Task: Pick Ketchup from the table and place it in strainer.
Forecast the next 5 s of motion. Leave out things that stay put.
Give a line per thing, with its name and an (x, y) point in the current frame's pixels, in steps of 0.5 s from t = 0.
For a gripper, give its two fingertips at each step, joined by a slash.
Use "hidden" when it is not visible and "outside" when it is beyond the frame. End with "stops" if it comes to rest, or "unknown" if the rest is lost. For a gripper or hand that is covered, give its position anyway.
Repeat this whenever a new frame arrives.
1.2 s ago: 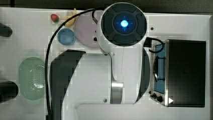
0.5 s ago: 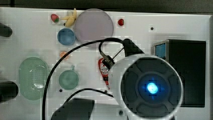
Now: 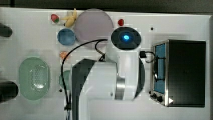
red ketchup bottle: hidden hidden hidden hidden hidden hidden hidden (65, 58) (39, 75) (37, 76) (37, 77)
gripper: (123, 78)/(106, 68) (118, 74)/(102, 71) (115, 70)/(100, 70) (114, 70)/(100, 71) (112, 73)/(101, 75) (112, 71)/(102, 72) (109, 66)/(96, 68) (71, 64)/(57, 66) (39, 77)/(27, 77) (39, 80)/(23, 79) (39, 81)/(22, 77)

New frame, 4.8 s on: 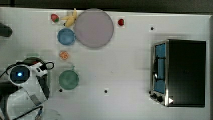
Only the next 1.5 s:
gripper: (41, 81)/(26, 78) (32, 81)/(12, 77) (46, 76)/(23, 66) (105, 65)/(89, 48)

